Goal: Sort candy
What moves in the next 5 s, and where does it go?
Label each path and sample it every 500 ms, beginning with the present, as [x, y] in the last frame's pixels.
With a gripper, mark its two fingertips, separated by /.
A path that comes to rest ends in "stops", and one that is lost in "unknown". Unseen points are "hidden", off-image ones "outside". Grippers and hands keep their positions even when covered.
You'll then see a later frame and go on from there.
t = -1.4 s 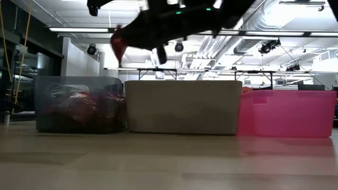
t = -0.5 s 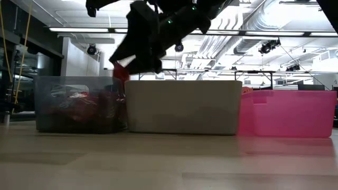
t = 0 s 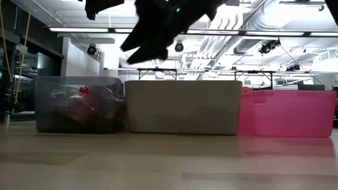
red Skittles packet: hidden hidden hidden hidden hidden hidden hidden [106, 29] [105, 63] [104, 93] [104, 93]
robot's left gripper: [124, 0]/outside [123, 12]/outside [34, 51]/[17, 32] outside outside outside [22, 2]/[20, 0] [117, 30]/[117, 29] [115, 46]/[114, 40] [133, 4]/outside outside
robot's right gripper: [123, 50]/[129, 63] [204, 44]/[207, 52] [229, 44]/[235, 57] [229, 46]/[235, 58] [229, 47]/[235, 58] [229, 47]/[235, 58] [229, 47]/[235, 58] [228, 46]/[235, 58] [228, 46]/[235, 58] [217, 18]/[222, 36] outside/[214, 4]

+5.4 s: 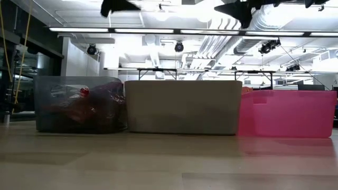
translucent gray bin: [81, 105] [81, 105] [81, 105] [81, 105] [81, 105] [81, 105] [72, 103] [57, 101] stops
red Skittles packet: [104, 93] [104, 93] [104, 93] [104, 93] [104, 93] [104, 93] [85, 91] [54, 88] [44, 88] stops
robot's left gripper: [141, 9]/outside [99, 79]/[108, 81] [81, 106]/[92, 108] [81, 107]/[81, 107] [73, 113]/[73, 113] [89, 118]/[89, 118] [84, 119]/[84, 119] [71, 98]/[71, 98] [95, 73]/[95, 73] [79, 86]/[85, 84] [72, 101]/[87, 100]
robot's right gripper: outside/[214, 9] [212, 15]/[217, 28] [214, 24]/[220, 35] [215, 35]/[221, 43] [217, 41]/[222, 49] [217, 39]/[221, 48] [217, 40]/[221, 48] [218, 38]/[221, 49] [215, 31]/[220, 46] [215, 32]/[220, 48] [220, 43]/[226, 58]

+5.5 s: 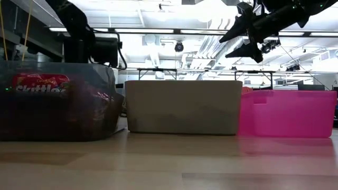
red candy packet: hidden [108, 64] [106, 45] [103, 17] [104, 21] [109, 62] [112, 92] stops
robot's left gripper: [72, 119]/[87, 121] [95, 98]/[96, 98] outside outside [108, 8]/outside [100, 15]/outside outside outside [105, 4]/outside outside outside
robot's right gripper: [220, 43]/[225, 57] [220, 43]/[225, 57] [220, 43]/[225, 57] [220, 43]/[225, 57] [220, 43]/[225, 57] [220, 43]/[225, 57] [219, 20]/[220, 40] outside outside outside/[215, 7] outside/[214, 4]

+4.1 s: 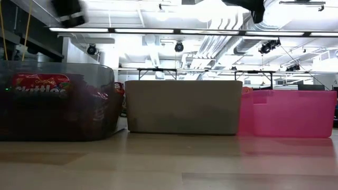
red candy packet: hidden hidden hidden hidden hidden hidden hidden [117, 1] [101, 38] [84, 92] [84, 92]
robot's left gripper: [79, 11]/outside outside outside outside outside outside outside outside [105, 19]/[103, 6] outside outside
robot's right gripper: outside outside/[214, 7] outside/[214, 3] outside/[216, 6] outside/[219, 16] outside/[219, 16] outside outside outside outside outside

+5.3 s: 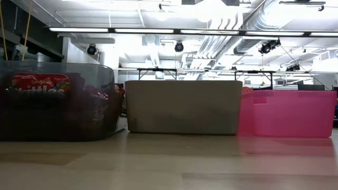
small wrapped candy: hidden hidden hidden hidden hidden [231, 71] [249, 58] [256, 75] [259, 91] hidden hidden
robot's right gripper: outside [223, 39]/[239, 50] [243, 99]/[259, 97] [248, 119]/[265, 119] [255, 126]/[263, 126] [232, 84]/[233, 84] [238, 58]/[239, 59] [256, 76]/[261, 79] [264, 75]/[282, 87] outside/[257, 22] outside/[265, 12]

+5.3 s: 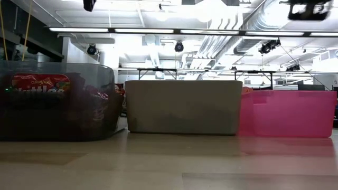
robot's left gripper: outside outside [147, 1]/outside [147, 0]/outside outside outside outside outside outside outside [157, 12]/outside
robot's right gripper: outside outside outside outside outside [262, 47]/[262, 47] [254, 74]/[257, 78] [249, 46]/[255, 59] outside/[198, 15] outside outside

